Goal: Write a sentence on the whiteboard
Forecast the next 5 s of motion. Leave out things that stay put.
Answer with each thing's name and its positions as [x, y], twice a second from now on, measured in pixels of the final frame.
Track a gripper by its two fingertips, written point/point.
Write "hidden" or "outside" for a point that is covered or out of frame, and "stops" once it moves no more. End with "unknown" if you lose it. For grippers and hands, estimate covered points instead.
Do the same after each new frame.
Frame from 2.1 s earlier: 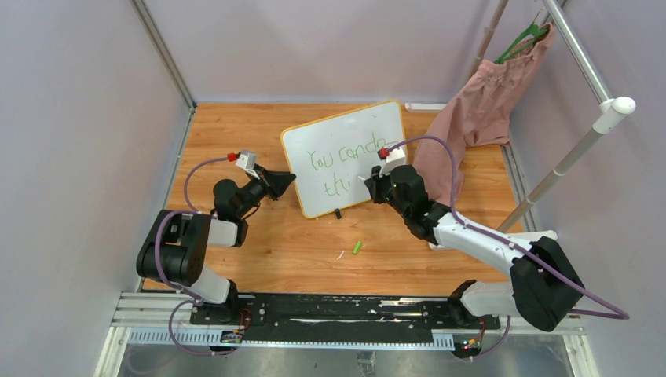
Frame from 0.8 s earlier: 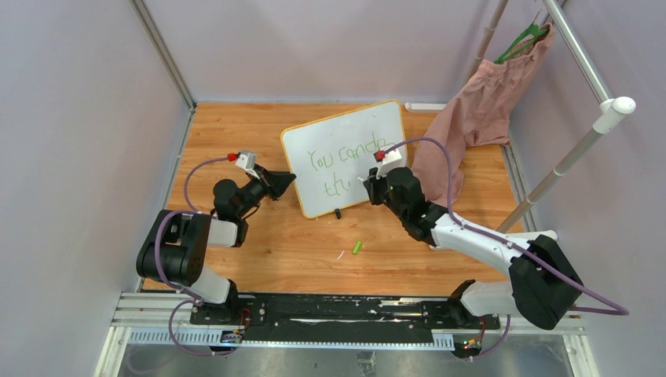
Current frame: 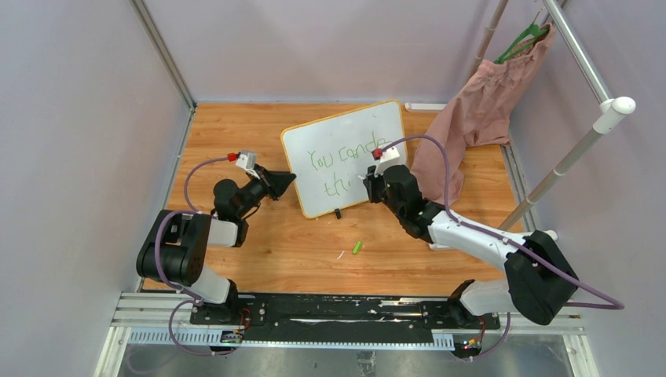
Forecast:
white marker pen: [367, 182] [362, 184] [364, 186] [367, 187] [368, 187] [368, 187] [366, 190] [362, 193] [362, 193] [372, 193] [378, 193]
robot's right gripper: [365, 179]/[367, 179] [360, 181]/[362, 180] [361, 183]/[363, 182] [366, 184]/[368, 184] [368, 185]/[370, 185] [367, 186]/[369, 185] [365, 190]/[367, 189] [362, 192]/[364, 192] [359, 192]/[360, 191] [372, 190]/[374, 189] [377, 189]/[378, 188]

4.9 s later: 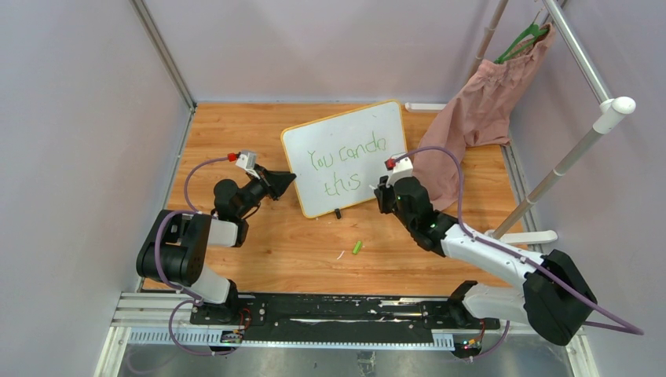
white marker pen: [379, 193] [377, 192] [376, 191] [376, 191] [376, 191] [377, 188] [384, 190] [393, 208] [396, 215] [403, 216] [411, 221]
robot's left gripper: [294, 173]/[295, 174] [294, 173]/[295, 174] [294, 173]/[295, 174] [294, 173]/[295, 174] [294, 173]/[295, 174] [293, 173]/[295, 174] [293, 173]/[294, 173] [282, 176]/[292, 178] [250, 173]/[277, 176] [232, 166]/[261, 163] [314, 205]/[338, 224]
robot's right gripper: [377, 189]/[379, 189] [375, 188]/[377, 188] [374, 188]/[376, 188] [374, 188]/[376, 187] [374, 188]/[376, 187] [375, 185]/[376, 185] [383, 188]/[385, 187] [393, 207]/[395, 207] [396, 213]/[397, 212] [401, 212]/[403, 211] [412, 220]/[414, 219]

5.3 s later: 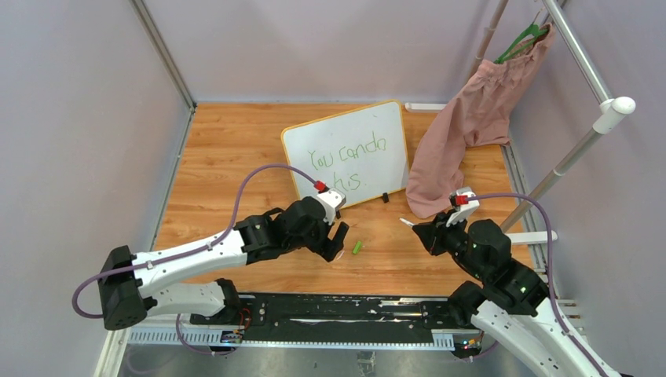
robot's left gripper: [320, 227]/[342, 244] [324, 241]/[345, 259] [331, 245]/[348, 264] [349, 241]/[362, 254] [352, 243]/[363, 254] [351, 243]/[361, 252] [353, 244]/[362, 251] [354, 244]/[359, 247] [357, 244]/[359, 246] [358, 239]/[360, 241] [352, 204]/[355, 205]

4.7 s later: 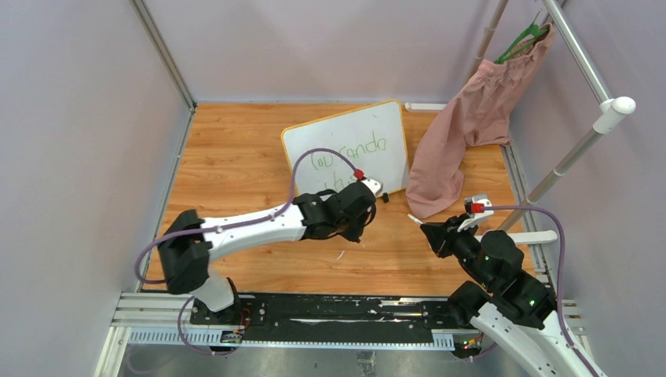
white marker pen: [424, 225] [409, 205] [378, 185] [332, 193] [316, 188] [312, 185] stops
green marker cap: hidden hidden [305, 159] [270, 135] [254, 135] [257, 141] [262, 144] stops
robot's left gripper: [358, 229]/[361, 231] [342, 185]/[345, 185] [302, 155]/[302, 155] [266, 130]/[266, 131] [254, 134]/[252, 135] [260, 139]/[258, 140] [265, 143]/[263, 144] stops
robot's right gripper: [424, 223]/[426, 223] [410, 209]/[412, 208] [380, 178]/[381, 176] [325, 199]/[326, 196] [311, 189]/[313, 186] [309, 183]/[311, 180] [304, 184]/[306, 181] [307, 181]/[309, 178] stops

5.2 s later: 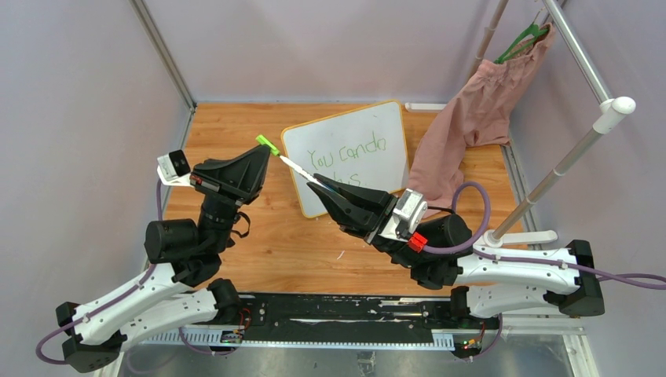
robot's left gripper: [270, 143]/[269, 144] [270, 143]/[268, 144] [267, 141]/[265, 142] [271, 143]/[270, 144] [272, 144]/[270, 145] [271, 144]/[269, 145] [274, 146]/[273, 147] [280, 148]/[278, 149] stops

